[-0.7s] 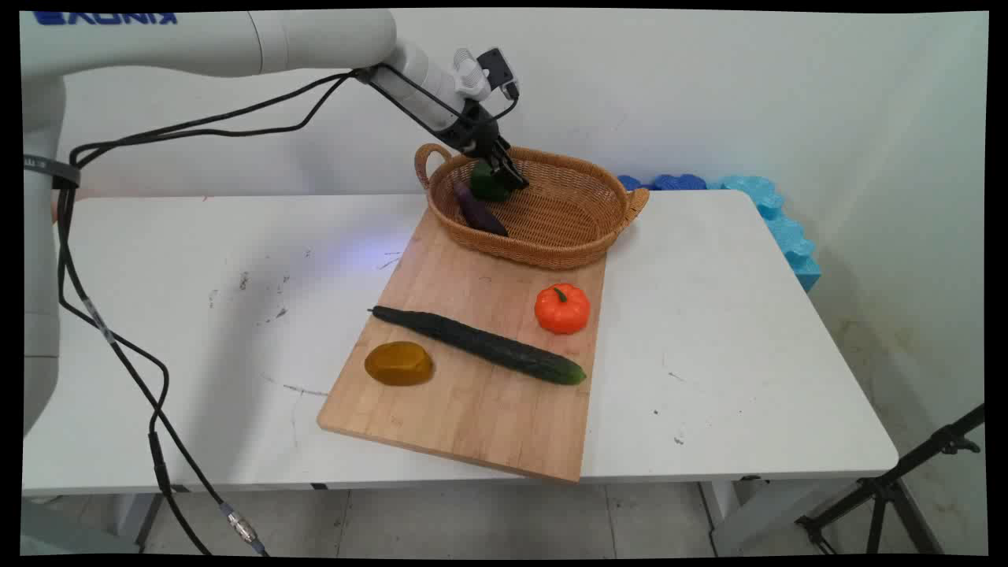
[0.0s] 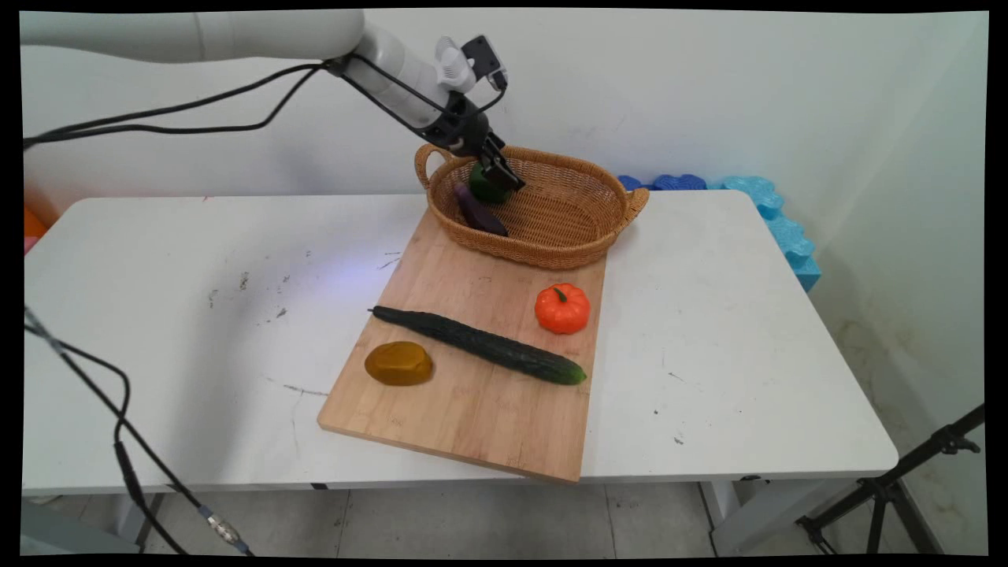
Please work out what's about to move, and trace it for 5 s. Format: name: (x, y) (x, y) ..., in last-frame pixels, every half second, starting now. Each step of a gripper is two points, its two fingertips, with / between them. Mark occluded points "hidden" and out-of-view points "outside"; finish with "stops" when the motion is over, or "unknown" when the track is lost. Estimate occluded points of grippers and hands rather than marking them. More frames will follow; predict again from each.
yellow-brown potato: (398, 364) (398, 364) (398, 364) (398, 364) (398, 364) (399, 363) (410, 362) (437, 344) (477, 291) (508, 235) (534, 208)
black robot gripper: (513, 191)/(523, 183) (482, 235)/(492, 218) (450, 280)/(460, 254) (419, 327)/(430, 292) (399, 367)/(410, 324) (401, 379)/(407, 339) (416, 377)/(418, 344) (445, 358)/(445, 326) (485, 303)/(486, 275) (516, 246)/(519, 224) (543, 217)/(547, 200)

